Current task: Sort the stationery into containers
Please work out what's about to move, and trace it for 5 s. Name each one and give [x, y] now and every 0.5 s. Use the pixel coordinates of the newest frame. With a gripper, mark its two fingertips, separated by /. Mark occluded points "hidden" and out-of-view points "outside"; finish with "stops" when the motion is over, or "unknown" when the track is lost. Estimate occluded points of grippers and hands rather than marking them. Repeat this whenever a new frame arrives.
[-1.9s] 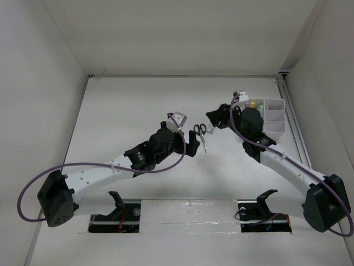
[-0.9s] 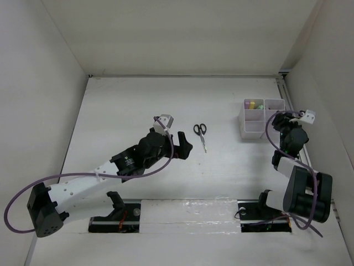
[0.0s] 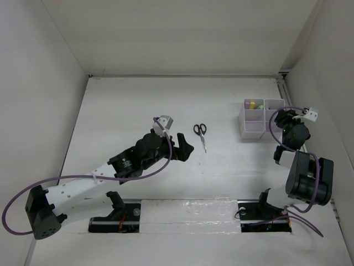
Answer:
robot's left gripper: [175, 142]/[193, 147] [175, 142]/[193, 147] [175, 142]/[194, 147] [176, 141]/[194, 147] [176, 142]/[195, 147] [176, 141]/[195, 147] [176, 142]/[195, 147] [176, 142]/[195, 147] [176, 141]/[195, 146] [175, 141]/[194, 146] [184, 132]/[204, 134]
robot's right gripper: [281, 108]/[287, 110] [282, 107]/[288, 110] [282, 107]/[288, 110] [282, 106]/[288, 109] [281, 106]/[286, 109] [281, 107]/[287, 109] [281, 106]/[287, 109] [281, 108]/[287, 110] [278, 107]/[290, 113] [274, 100]/[292, 107] [246, 86]/[266, 93]

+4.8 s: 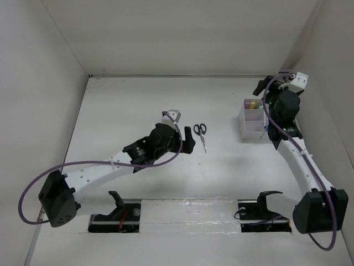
black-handled scissors: [201, 135] [201, 135] [201, 135] [201, 135] [202, 135] [203, 135] [202, 140] [204, 136] [208, 138] [210, 141] [221, 129]
robot's left gripper: [175, 138]/[195, 142] [190, 131]/[210, 131] [185, 128]/[201, 125] [185, 129]/[194, 127] [191, 128]/[195, 127] [194, 128]/[194, 128] [195, 125]/[196, 125] [195, 124]/[196, 124] [200, 127]/[201, 127] [197, 125]/[205, 130] [166, 118]/[188, 118]
robot's right gripper: [261, 81]/[281, 89] [248, 98]/[267, 104] [236, 117]/[255, 118] [234, 122]/[252, 122] [235, 122]/[253, 122] [234, 125]/[251, 125] [216, 131]/[230, 127] [207, 141]/[218, 132] [203, 137]/[212, 129] [201, 137]/[202, 136] [228, 114]/[230, 114]

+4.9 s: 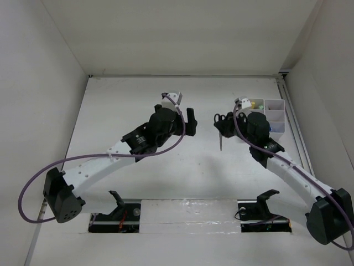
black-handled scissors: [221, 129] hidden hidden hidden hidden hidden hidden hidden hidden hidden [259, 122]
robot's left gripper: [175, 118]/[196, 122] [145, 133]/[167, 131] [139, 138]/[160, 135] [142, 139]/[163, 138] [142, 139]/[164, 139] [142, 138]/[163, 138] [142, 138]/[163, 138] [142, 138]/[163, 138] [142, 138]/[163, 138] [137, 138]/[159, 135] [116, 135]/[139, 125]
robot's right gripper: [214, 123]/[216, 123] [261, 103]/[263, 104] [271, 108]/[273, 109] [269, 110]/[270, 112] [267, 110]/[268, 111] [265, 109]/[266, 111] [266, 111]/[267, 113] [262, 108]/[270, 117] [262, 96]/[276, 111] [240, 100]/[260, 109] [224, 128]/[244, 123]

